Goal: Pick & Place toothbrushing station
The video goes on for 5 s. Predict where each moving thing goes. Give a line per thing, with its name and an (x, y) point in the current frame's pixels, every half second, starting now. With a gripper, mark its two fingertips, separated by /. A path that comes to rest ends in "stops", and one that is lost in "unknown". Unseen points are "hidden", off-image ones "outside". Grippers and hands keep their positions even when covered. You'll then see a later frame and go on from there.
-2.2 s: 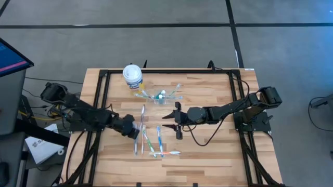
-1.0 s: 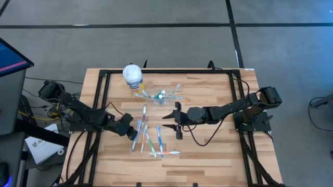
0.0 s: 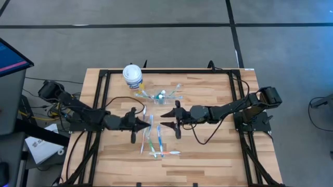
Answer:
pale blue toothbrush: (150, 127) (152, 119) (153, 115) (153, 113) (154, 112) (158, 111) (159, 111) (159, 111) (160, 109) (161, 106) (163, 100)
robot's left gripper: (150, 125)/(150, 125) (152, 118)/(152, 118) (153, 116)/(153, 116) (153, 113)/(153, 113) (154, 112)/(154, 112) (159, 112)/(159, 112) (159, 112)/(159, 112) (159, 112)/(159, 112) (159, 109)/(159, 109) (155, 108)/(155, 111) (153, 109)/(154, 112)
robot's right gripper: (160, 123)/(161, 117) (160, 117)/(160, 112) (159, 115)/(160, 109) (159, 113)/(159, 107) (159, 111)/(159, 105) (159, 111)/(160, 106) (159, 109)/(159, 106) (159, 108)/(159, 108) (159, 108)/(159, 108) (161, 105)/(161, 105) (163, 97)/(163, 97)

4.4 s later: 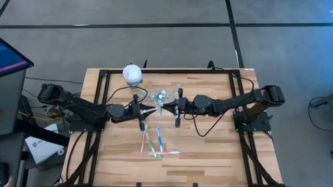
pale blue toothbrush: (161, 108) (163, 101) (165, 95) (166, 89) (167, 89) (168, 89) (167, 89) (167, 90) (167, 91) (167, 92) (169, 92)
robot's right gripper: (161, 106)/(161, 106) (163, 99)/(163, 99) (165, 90)/(165, 90) (166, 85)/(166, 85) (167, 85)/(167, 85) (166, 85)/(166, 85) (166, 85)/(166, 85) (165, 86)/(166, 86) (166, 88)/(166, 87) stops

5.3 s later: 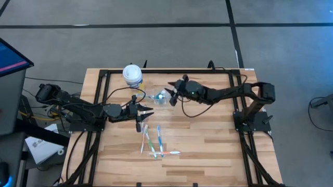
robot's left gripper: (153, 109)/(154, 113) (154, 111)/(154, 114) (151, 122)/(151, 125) (148, 133)/(148, 136) (143, 134)/(142, 137) (140, 127)/(140, 130) (141, 124)/(141, 129) (142, 124)/(142, 129) (144, 126)/(144, 130) (145, 129)/(144, 130) (145, 129)/(145, 129)
robot's right gripper: (165, 88)/(168, 83) (167, 92)/(170, 86) (170, 109)/(171, 103) (172, 113)/(172, 108) stops

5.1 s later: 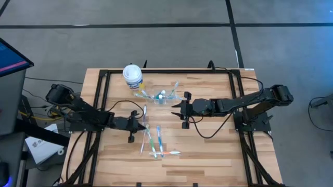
green and white toothbrush: (151, 142) (151, 135) (151, 129) (157, 127) (162, 125) (164, 124) (164, 123) (164, 123) (163, 122) (162, 118) (161, 107)
robot's left gripper: (146, 129)/(146, 129) (146, 123)/(146, 123) (148, 119)/(148, 119) (152, 116)/(152, 116) (161, 116)/(161, 116) (162, 116)/(162, 116) (162, 116)/(162, 116) (164, 118)/(164, 118) (161, 112)/(161, 112) (157, 109)/(157, 109) (156, 115)/(156, 115)
robot's right gripper: (171, 112)/(172, 108) (170, 116)/(170, 111) (164, 119)/(163, 115) (163, 121)/(163, 116) (164, 123)/(163, 118) (163, 122)/(163, 118) (163, 121)/(163, 118) (163, 119)/(163, 118) (163, 119)/(163, 118) (163, 114)/(163, 114) (162, 102)/(162, 102)

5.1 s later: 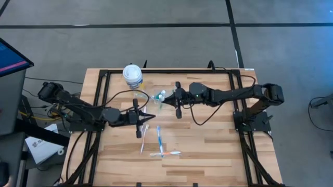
green and white toothbrush: (161, 105) (163, 94) (166, 90) (170, 85) (170, 87) (169, 85) (169, 88) stops
robot's right gripper: (162, 101)/(162, 101) (164, 89)/(164, 89) (166, 85)/(166, 85) (170, 82)/(170, 82) (170, 82)/(170, 82) (169, 81)/(169, 81) (167, 83)/(167, 83) (168, 85)/(168, 85) (168, 86)/(168, 85) (168, 86)/(168, 85) (168, 88)/(169, 85)

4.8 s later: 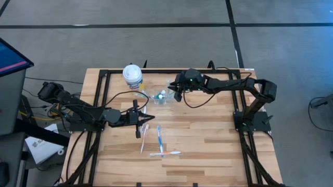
robot's right gripper: (168, 87)/(169, 85) (167, 87)/(168, 82) (167, 82)/(168, 78) (164, 76)/(166, 73) (159, 76)/(161, 72) (158, 76)/(159, 73) (158, 77)/(159, 75) (160, 79)/(160, 79) (159, 81)/(160, 81) (158, 82)/(160, 77) (159, 82)/(160, 77)

